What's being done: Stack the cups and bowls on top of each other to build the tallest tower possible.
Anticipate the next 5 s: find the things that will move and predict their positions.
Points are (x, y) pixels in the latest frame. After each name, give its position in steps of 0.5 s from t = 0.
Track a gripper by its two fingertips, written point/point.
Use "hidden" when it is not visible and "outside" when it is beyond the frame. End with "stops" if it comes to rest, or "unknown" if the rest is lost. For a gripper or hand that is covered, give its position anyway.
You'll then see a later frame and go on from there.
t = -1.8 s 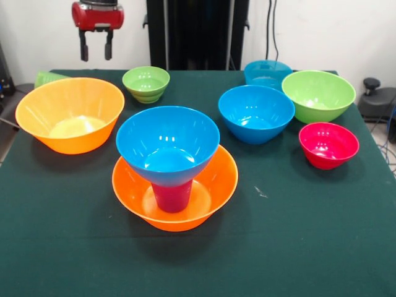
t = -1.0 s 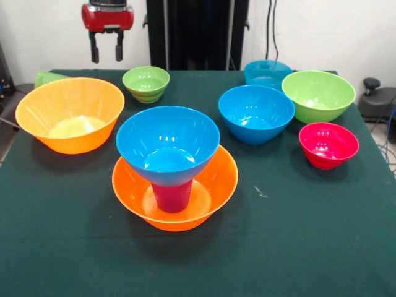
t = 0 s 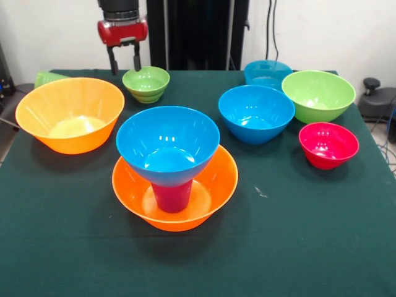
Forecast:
small green ribbed bowl: (146, 84) (150, 82) (156, 79) (160, 77) (166, 78) (168, 78) (168, 78) (168, 78) (168, 78) (166, 78) (164, 78)
gripper: (136, 69)/(120, 72) (146, 75)/(130, 79) (152, 77)/(137, 82) (157, 77)/(141, 82) (159, 73)/(144, 78) (152, 65)/(138, 69) (146, 62)/(132, 65) (146, 63)/(131, 66) (147, 64)/(133, 68) (151, 66)/(138, 70) (151, 66)/(137, 70)

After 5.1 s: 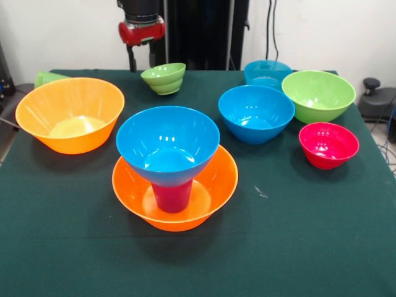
small green ribbed bowl: (164, 78) (165, 78) (173, 77) stops
gripper: (151, 66)/(137, 70) (148, 67)/(134, 70) (140, 70)/(124, 72) (137, 70)/(121, 72) (143, 71)/(128, 73) (144, 71)/(128, 74) (143, 71)/(128, 74) (139, 69)/(123, 71) (138, 65)/(122, 67) (140, 61)/(123, 62) (147, 60)/(130, 62)

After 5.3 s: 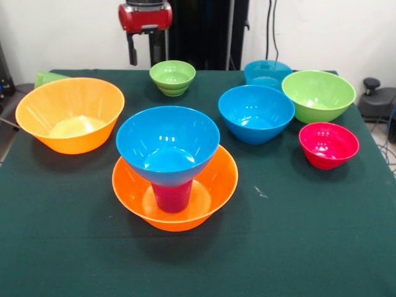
gripper: (156, 61)/(138, 63) (164, 58)/(147, 61) (167, 58)/(149, 61) (175, 59)/(158, 63) (173, 64)/(157, 68) (167, 61)/(151, 64) (161, 60)/(144, 62) (156, 64)/(139, 66) (153, 66)/(136, 68) (150, 68)/(133, 70) (150, 71)/(133, 72)

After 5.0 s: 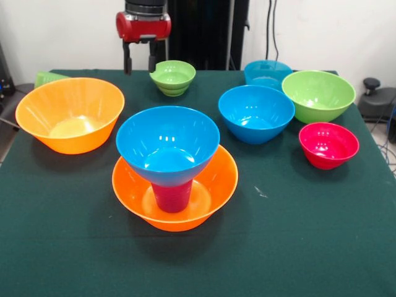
gripper: (150, 71)/(133, 73) (151, 77)/(134, 79) (152, 80)/(135, 82) (151, 78)/(134, 80) (151, 74)/(133, 74) (149, 67)/(131, 66) (150, 66)/(131, 66) (154, 70)/(136, 71) (164, 73)/(147, 76) (169, 74)/(153, 78) (180, 76)/(165, 81)

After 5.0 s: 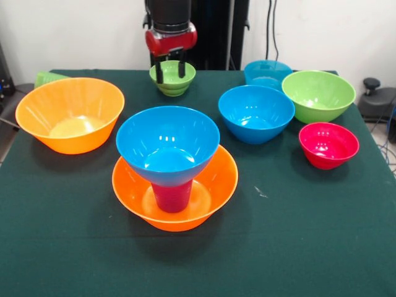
small green ribbed bowl: (173, 77) (174, 74) (176, 69) (176, 69) (175, 72) (174, 77) stops
gripper: (180, 76)/(164, 81) (190, 76)/(176, 82) (190, 78)/(176, 83) (187, 75)/(173, 81) (186, 74)/(173, 78) (181, 71)/(167, 74) (182, 69)/(168, 72) (183, 70)/(170, 73) (183, 70)/(170, 74) (185, 72)/(173, 77) (185, 73)/(172, 78)

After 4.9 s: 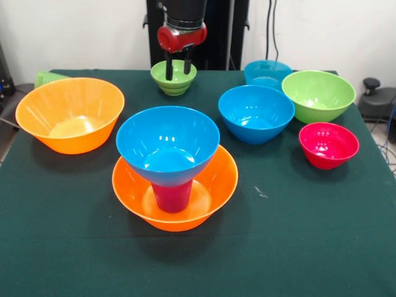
small green ribbed bowl: (174, 77) (174, 77) (174, 77) (174, 77) (174, 73) (176, 75) (172, 72) (165, 72) stops
gripper: (185, 73)/(173, 78) (179, 77)/(166, 81) (173, 77)/(159, 82) (176, 81)/(163, 86) (177, 89)/(164, 95) (183, 92)/(170, 99) (186, 88)/(173, 94) (175, 70)/(162, 75) (172, 65)/(159, 69) (178, 67)/(165, 73) (184, 69)/(171, 75)

